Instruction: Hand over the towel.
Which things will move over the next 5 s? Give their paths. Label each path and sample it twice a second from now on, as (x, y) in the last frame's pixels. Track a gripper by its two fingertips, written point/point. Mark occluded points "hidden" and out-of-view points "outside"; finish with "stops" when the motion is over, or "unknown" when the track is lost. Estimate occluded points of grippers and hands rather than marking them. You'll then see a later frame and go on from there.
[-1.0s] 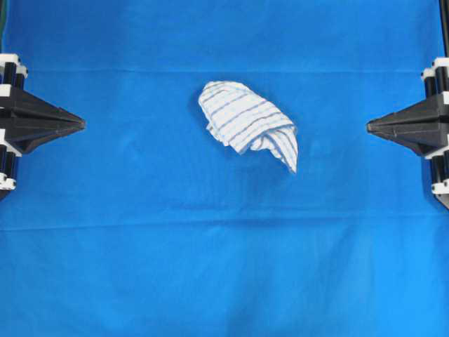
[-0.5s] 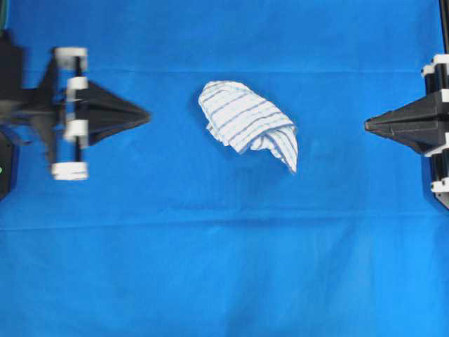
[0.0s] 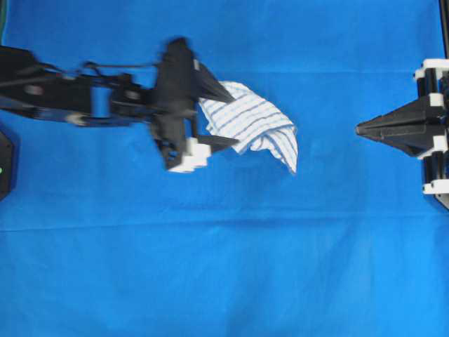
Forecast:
white towel with blue stripes: (250, 122) (251, 122) (254, 122) (268, 126) (233, 151) (223, 150) (214, 150) (211, 150) (208, 150) (206, 151) (202, 150)
robot's left gripper: (239, 94)/(245, 147) (266, 125)/(272, 168) (264, 133)/(268, 159) (266, 122)/(267, 129) (221, 133)/(221, 143) (199, 130)/(198, 141) (200, 131)/(200, 142) (202, 131)/(201, 142) (202, 131)/(201, 142) (202, 131)/(202, 142) (195, 100)/(192, 166)
robot's right gripper: (352, 147)/(350, 131) (341, 152)/(340, 136) (341, 152)/(339, 137) (340, 153)/(338, 137) (340, 152)/(339, 137) (337, 153)/(335, 137) (280, 179)/(275, 118) (194, 183)/(192, 121) (177, 182)/(175, 127) (177, 166)/(176, 144) (178, 166)/(177, 145)

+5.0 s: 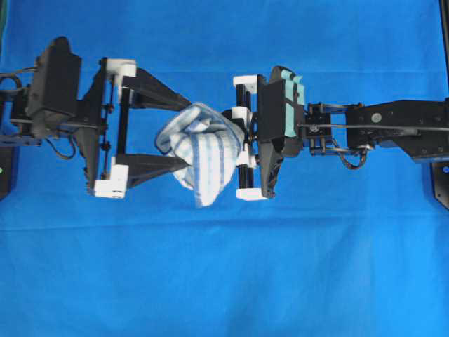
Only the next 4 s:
white towel with blue stripes: (202, 150) (209, 157) (210, 168) (209, 169) (210, 173) stops
robot's left gripper: (195, 100)/(192, 166) (149, 89)/(143, 157) (145, 91)/(139, 158) (145, 91)/(139, 158) (145, 93)/(140, 160) (145, 93)/(140, 160) (145, 94)/(140, 160) (106, 89)/(98, 156) (48, 96)/(40, 162)
robot's right gripper: (178, 166)/(177, 145) (196, 170)/(196, 150) (215, 178)/(215, 162) (213, 179)/(213, 163) (215, 190)/(216, 147) (219, 165)/(219, 109) (251, 158)/(250, 96) (290, 155)/(288, 91) (376, 158)/(373, 97)

